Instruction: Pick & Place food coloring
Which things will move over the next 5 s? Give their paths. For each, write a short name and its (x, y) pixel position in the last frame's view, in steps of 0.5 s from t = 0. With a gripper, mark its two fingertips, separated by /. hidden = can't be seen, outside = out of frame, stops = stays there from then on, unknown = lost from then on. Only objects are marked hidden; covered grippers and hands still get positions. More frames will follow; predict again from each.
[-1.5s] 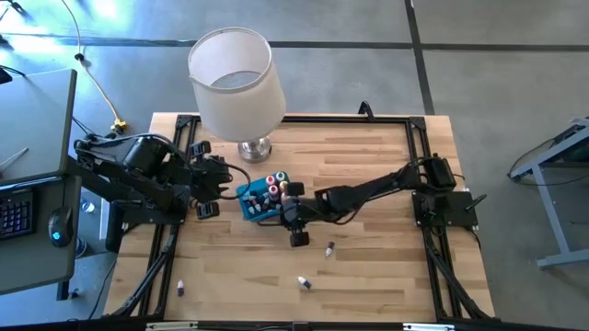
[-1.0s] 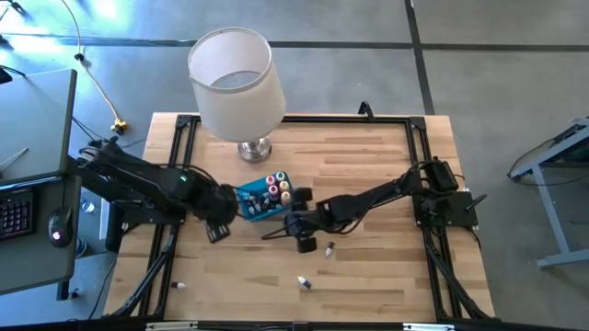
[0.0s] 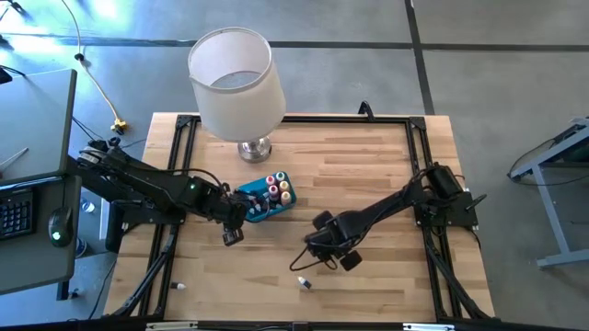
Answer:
robot's left gripper: (241, 214)/(244, 223) (241, 214)/(244, 223) (230, 192)/(233, 201) (215, 183)/(218, 192) (207, 228)/(207, 237) (192, 263)/(191, 273) (194, 257)/(196, 266) (187, 264)/(188, 274) (180, 280)/(181, 290) (176, 289)/(176, 299) (179, 283)/(179, 293)
robot's right gripper: (335, 249)/(330, 242) (327, 247)/(324, 244) (264, 211)/(264, 205) (254, 203)/(253, 196) (251, 206)/(251, 196) (264, 205)/(264, 196) (265, 209)/(265, 202) (269, 203)/(270, 195) (280, 204)/(281, 196) stops

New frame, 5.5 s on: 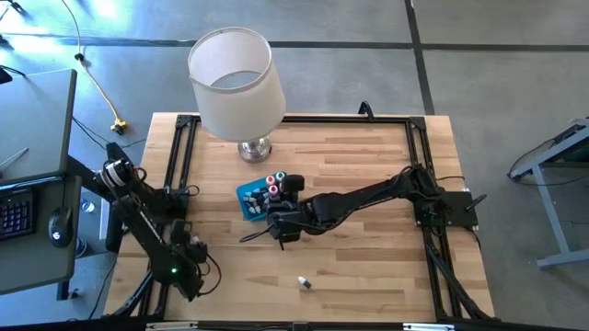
robot's left gripper: (182, 241)/(180, 250) (199, 223)/(194, 231) (192, 228)/(187, 236) (196, 240)/(193, 249) (200, 238)/(202, 248) (199, 234)/(201, 243) (196, 233)/(199, 241) (197, 235)/(200, 243) (198, 236)/(201, 242) (210, 228)/(211, 230) (258, 197)/(259, 199)
robot's right gripper: (278, 205)/(279, 197) (280, 205)/(280, 197) (281, 203)/(281, 195) (282, 202)/(282, 194) (281, 206)/(282, 198) (281, 206)/(282, 198) (281, 206)/(282, 198) (282, 206)/(282, 198) (282, 206)/(282, 198) (315, 196)/(318, 188) (331, 213)/(334, 205)

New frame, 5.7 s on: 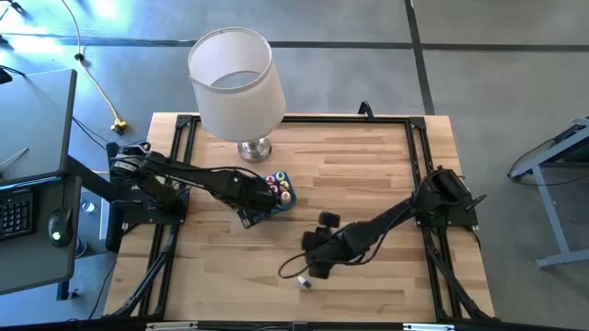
robot's left gripper: (243, 195)/(248, 205) (229, 174)/(236, 186) (226, 188)/(234, 200) (233, 206)/(240, 217) (229, 211)/(236, 223) stops
robot's right gripper: (312, 245)/(313, 237) (296, 285)/(297, 279) (301, 291)/(302, 283) (303, 281)/(305, 274) (307, 267)/(309, 260) (305, 270)/(306, 264) (301, 278)/(304, 272) (304, 279)/(308, 272) (301, 282)/(304, 276) (303, 284)/(306, 278) (298, 274)/(299, 271)

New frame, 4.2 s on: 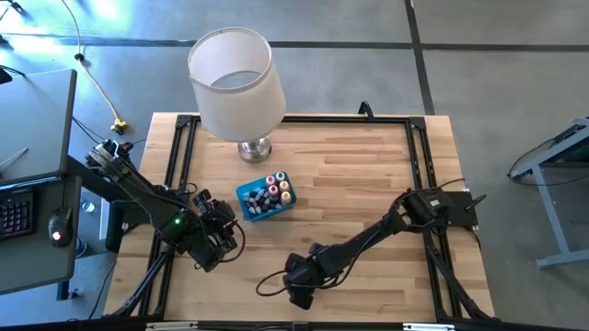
robot's left gripper: (232, 208)/(238, 220) (232, 208)/(238, 220) (231, 204)/(238, 216) (229, 197)/(235, 211) (217, 184)/(223, 197) (217, 201)/(217, 214) (218, 198)/(214, 213) (234, 190)/(233, 202) stops
robot's right gripper: (303, 282)/(305, 276) (304, 284)/(306, 278) (270, 242)/(271, 239) (250, 199)/(252, 192) (270, 183)/(271, 170) (321, 210)/(319, 201) (364, 197)/(363, 189) (373, 172)/(375, 164) stops

